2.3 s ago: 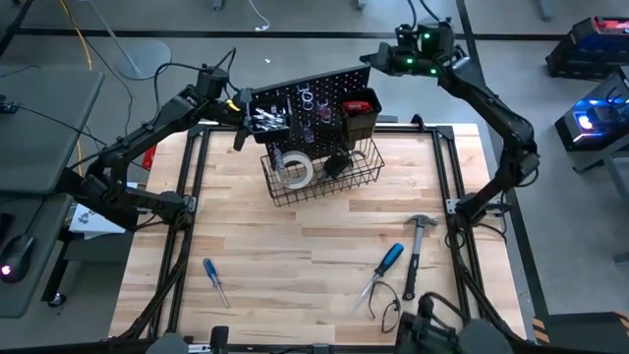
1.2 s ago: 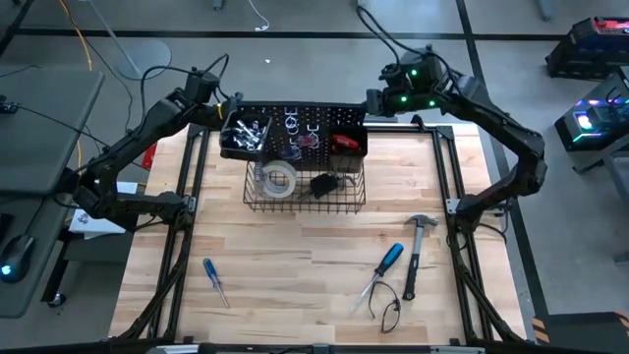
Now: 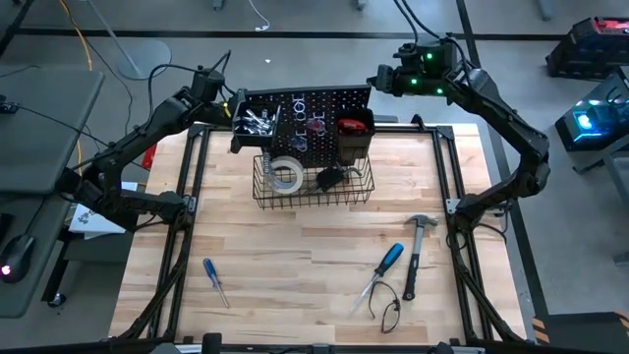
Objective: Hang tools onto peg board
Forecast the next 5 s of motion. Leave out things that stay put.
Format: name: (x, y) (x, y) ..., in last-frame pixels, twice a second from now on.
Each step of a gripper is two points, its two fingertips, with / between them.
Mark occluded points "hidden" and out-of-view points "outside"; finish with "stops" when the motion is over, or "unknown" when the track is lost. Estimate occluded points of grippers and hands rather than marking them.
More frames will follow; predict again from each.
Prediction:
robot's left gripper: (268, 125)/(268, 131) (266, 120)/(266, 127) (264, 118)/(264, 126) (253, 121)/(254, 133) (257, 113)/(260, 125) (257, 110)/(260, 122) (253, 106)/(257, 118) (248, 111)/(251, 123) (236, 116)/(241, 127) (225, 166)/(225, 172) (205, 221)/(204, 229)
robot's right gripper: (366, 82)/(366, 82) (365, 80)/(365, 80) (364, 81)/(364, 81) (364, 80)/(364, 80) (366, 76)/(366, 76) (372, 46)/(372, 46) (372, 39)/(372, 39) (372, 39)/(372, 39) (372, 39)/(372, 39) (375, 36)/(375, 36) (378, 34)/(378, 34)

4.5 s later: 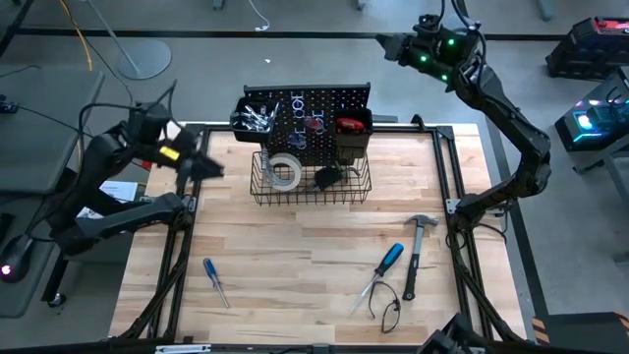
small blue screwdriver: (214, 278) (214, 278) (214, 278) (214, 278) (214, 278) (214, 278) hidden hidden (246, 133) (276, 129) (307, 129)
robot's left gripper: (225, 166)/(225, 172) (205, 221)/(204, 229) (204, 269)/(197, 283) (212, 267)/(204, 279) (216, 267)/(206, 277) (220, 273)/(211, 282) (216, 273)/(213, 276) (208, 260)/(206, 265) (238, 176)/(239, 182) (274, 105)/(274, 107) (320, 128)/(321, 126)
robot's right gripper: (375, 36)/(375, 36) (378, 34)/(378, 34) (378, 34)/(378, 34) (381, 32)/(381, 32) (382, 31)/(382, 31) (382, 31)/(382, 31) (384, 25)/(384, 25) (379, 47)/(379, 47) (365, 78)/(362, 64) (337, 100)/(346, 79) (322, 103)/(329, 91)

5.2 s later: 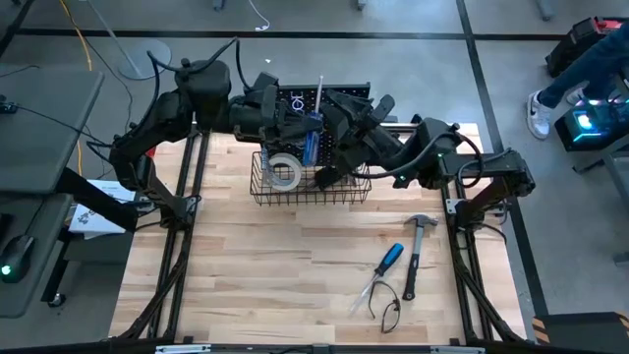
small blue screwdriver: (313, 132) (313, 135) (313, 136) (319, 132) (367, 84) (350, 94) (313, 122) (307, 137) (305, 130) (295, 113) (299, 106)
robot's left gripper: (320, 128)/(321, 126) (320, 132)/(321, 130) (320, 133)/(321, 130) (318, 113)/(321, 106) (279, 55)/(278, 69) (300, 89)/(301, 120) (301, 104)/(301, 128) (318, 127)/(316, 148) (315, 129)/(314, 135) (301, 112)/(301, 119) (317, 102)/(318, 109)
robot's right gripper: (320, 104)/(327, 92) (305, 113)/(310, 103) (312, 97)/(313, 96) (318, 93)/(318, 92) (345, 76)/(345, 76) (317, 143)/(317, 143) (296, 155)/(296, 155) (295, 167)/(295, 167) (294, 160)/(294, 157) (314, 102)/(319, 83) (300, 107)/(305, 89)

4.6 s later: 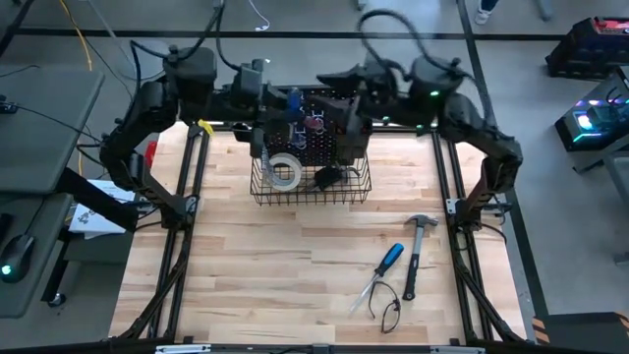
small blue screwdriver: (293, 109) (301, 106) (309, 102) (334, 84) (342, 86) (343, 88) (343, 88) (342, 90) (334, 84) (316, 69) (302, 70)
robot's left gripper: (304, 106)/(305, 113) (320, 102)/(321, 109) (320, 100)/(321, 107) (272, 68)/(280, 94) (243, 55)/(254, 76) (223, 77)/(235, 93) (219, 116)/(229, 132) (246, 113)/(254, 131) (261, 105)/(264, 122) stops
robot's right gripper: (310, 100)/(316, 82) (300, 107)/(305, 89) (300, 99)/(302, 92) (330, 75)/(333, 68) (333, 82)/(336, 76) (334, 85)/(337, 79) (334, 85)/(336, 79) (333, 86)/(336, 79) (329, 93)/(331, 87) (304, 61)/(307, 56) (293, 63)/(297, 58)

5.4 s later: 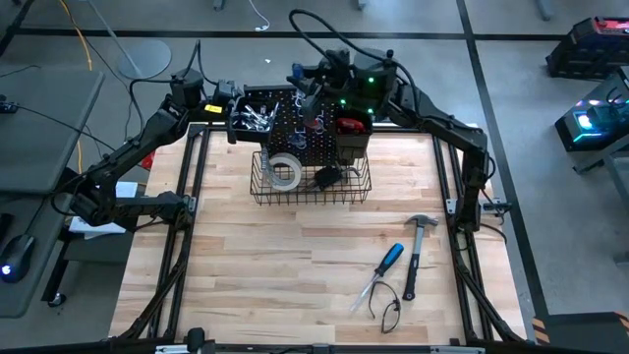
small blue screwdriver: (298, 81) (286, 87) (285, 90) stops
robot's right gripper: (290, 75)/(293, 70) (286, 81)/(296, 67) (311, 77)/(322, 63) (349, 176)/(358, 165) (373, 243)/(388, 237) (372, 248)/(386, 245) (358, 248)/(370, 245) (309, 180)/(315, 171) (305, 139)/(315, 121) (305, 124)/(315, 108) (304, 121)/(308, 115)

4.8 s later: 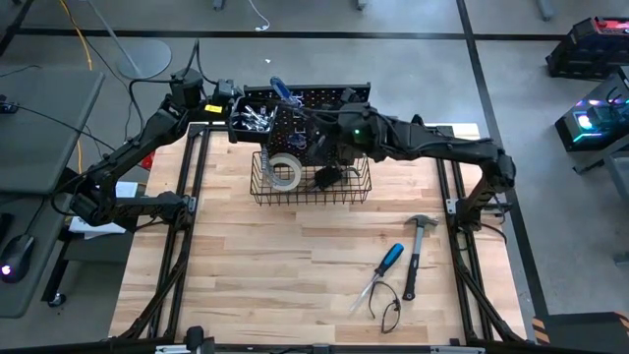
red-handled tool: hidden (322, 102) (330, 102) (341, 101) (351, 100) (350, 105) (346, 110) stops
robot's right gripper: (304, 122)/(312, 109) (308, 106)/(312, 101) (320, 80)/(324, 75) (349, 83)/(354, 79) (352, 90)/(356, 86) (350, 93)/(362, 86) (355, 91)/(372, 81) (364, 204)/(377, 193) (372, 264)/(389, 262) (377, 264)/(393, 270) (376, 261)/(387, 265)

